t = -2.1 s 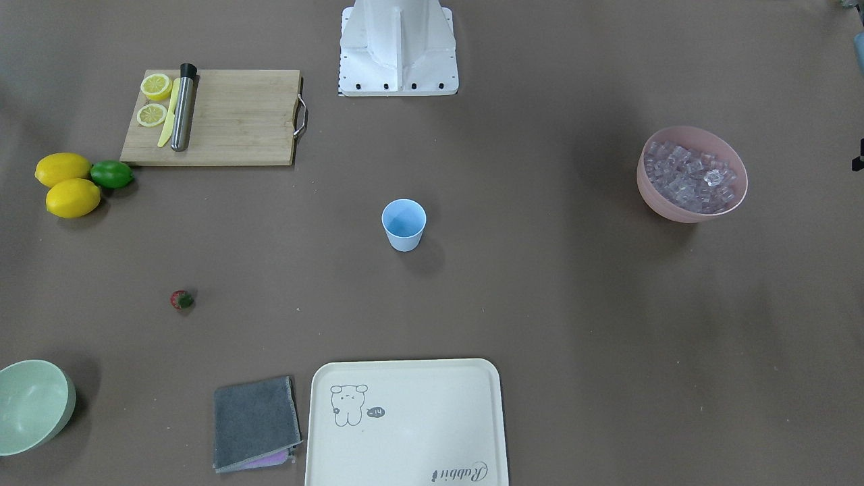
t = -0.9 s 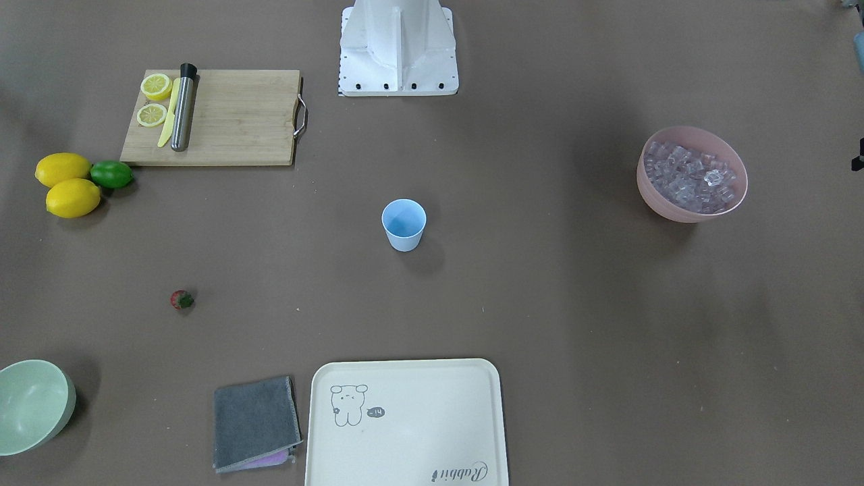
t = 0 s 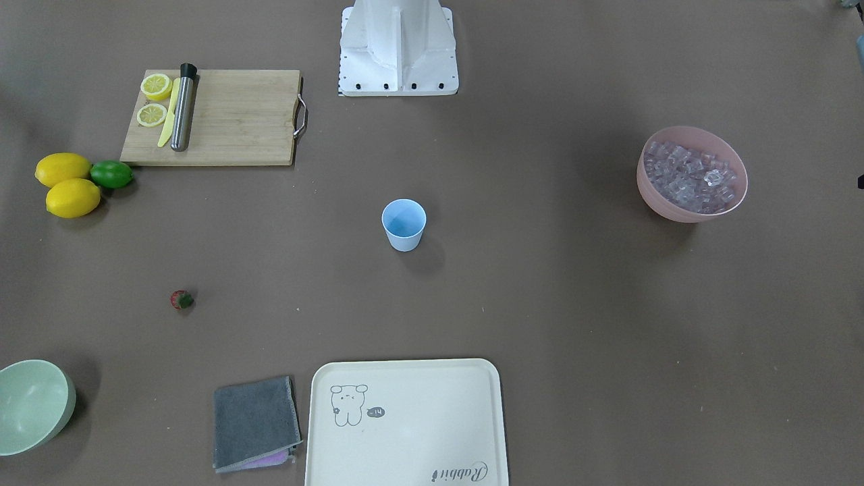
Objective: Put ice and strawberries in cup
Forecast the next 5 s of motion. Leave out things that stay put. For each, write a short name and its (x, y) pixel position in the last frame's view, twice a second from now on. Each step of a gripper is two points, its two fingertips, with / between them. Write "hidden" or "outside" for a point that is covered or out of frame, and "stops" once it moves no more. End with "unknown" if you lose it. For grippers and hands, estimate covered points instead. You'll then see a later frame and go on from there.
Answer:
robot's left gripper: outside/(863, 188) outside/(827, 196) (815, 187)/(763, 176) (767, 177)/(717, 172) (737, 173)/(690, 168) (735, 172)/(692, 165) (730, 179)/(692, 171) (729, 183)/(691, 175) (726, 183)/(692, 176) stops

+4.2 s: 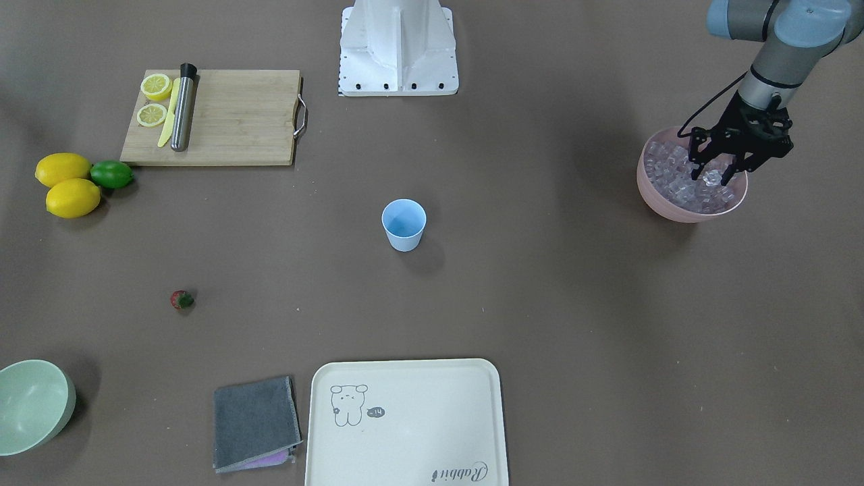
clear ice cube: (713, 177) (712, 177) (711, 177) (709, 177) (684, 186) (660, 194) (581, 196) (470, 194) (433, 199) (422, 207) (410, 214)
robot's left gripper: (724, 183)/(694, 177) (720, 183)/(698, 178) (721, 182)/(699, 177) (716, 182)/(702, 179) (708, 178)/(695, 174) (680, 191)/(667, 186) (581, 205)/(569, 200) (465, 194)/(452, 190) (425, 208)/(412, 206) (416, 207)/(403, 205) (414, 216)/(402, 214)

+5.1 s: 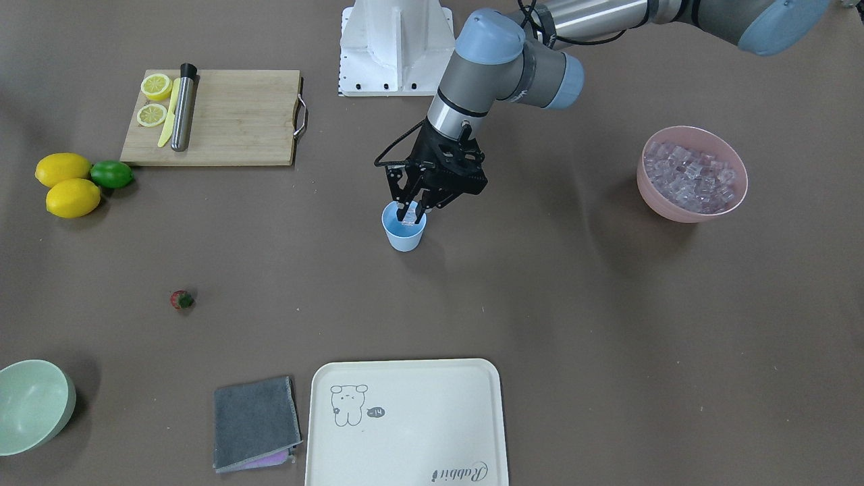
robot's left gripper: (414, 219)/(401, 217) (418, 221)/(392, 215) (476, 208)/(428, 195) (582, 185)/(529, 173) (677, 187)/(624, 176) (707, 192)/(657, 179) (708, 201)/(661, 183) (707, 197)/(663, 176) (705, 198)/(662, 177) (703, 202)/(661, 180) (696, 200)/(660, 180)

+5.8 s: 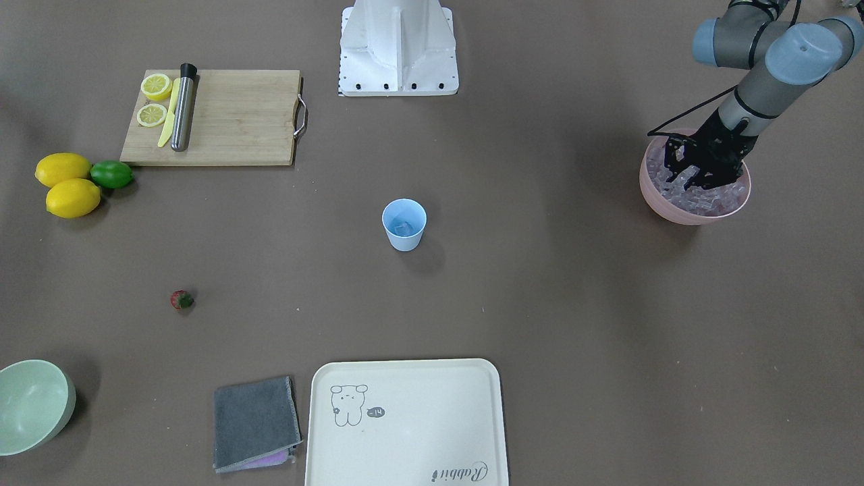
clear ice cube: (680, 180) (692, 180) (703, 181) (661, 184) (582, 189) (502, 194) (458, 199) (435, 205) (413, 210) (405, 216) (404, 221)
robot's left gripper: (679, 192)/(668, 185) (690, 191)/(679, 184) (710, 188)/(698, 180) (709, 183)/(698, 176) (636, 195)/(625, 190) (515, 213)/(503, 211) (436, 200)/(422, 199) (413, 220)/(399, 220) (408, 218)/(394, 217) (430, 218)/(398, 214) (496, 216)/(444, 204)

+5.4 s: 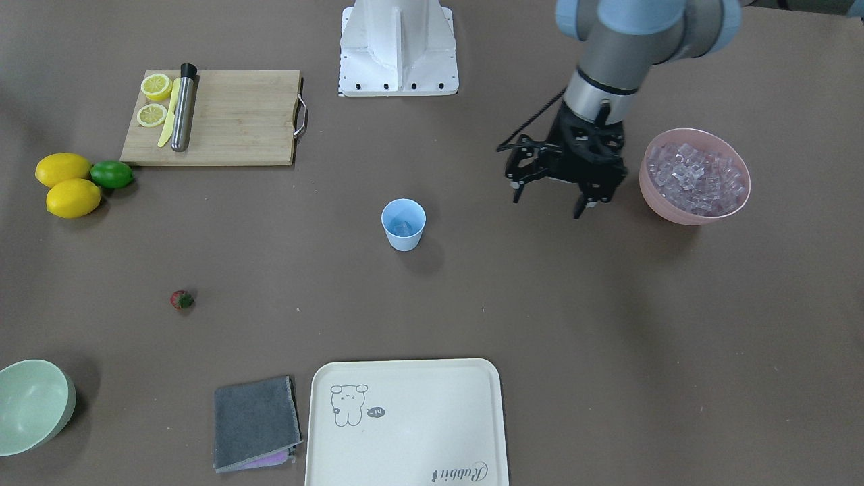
robot's left gripper: (591, 214)/(536, 199) (732, 210)/(675, 191) (778, 200)/(723, 181) (758, 186)/(711, 165) (751, 183)/(715, 159) (751, 186)/(720, 161) (751, 187)/(722, 162) (741, 185)/(711, 159) (726, 182)/(697, 157) (716, 180)/(690, 158) (712, 179)/(694, 163)

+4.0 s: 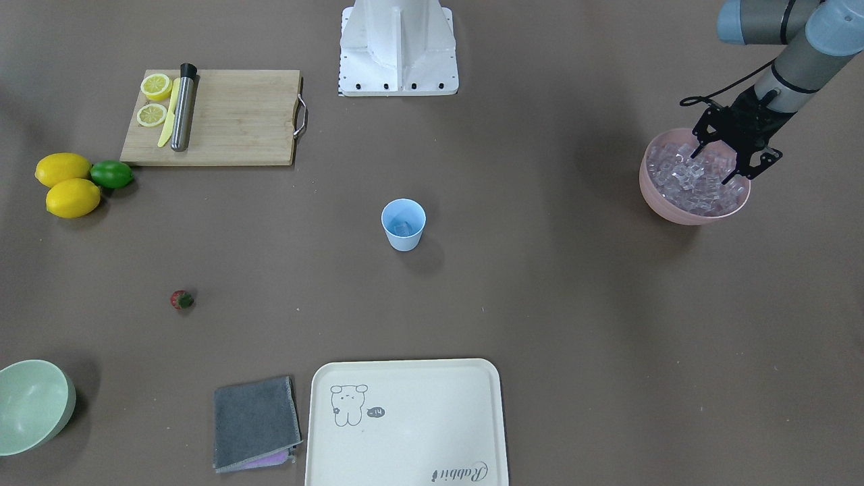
clear ice cube: (698, 171) (698, 171) (698, 171) (698, 171) (698, 171) (684, 178) (662, 186) (559, 196) (456, 206) (433, 211) (416, 215)
robot's left gripper: (725, 181)/(696, 157) (715, 179)/(690, 158) (712, 179)/(694, 163) (710, 179)/(693, 164) (706, 177)/(694, 167) (699, 175)/(690, 166) (673, 188)/(662, 179) (577, 193)/(565, 189) (459, 204)/(448, 203) (416, 213)/(405, 213) (412, 216)/(402, 216)

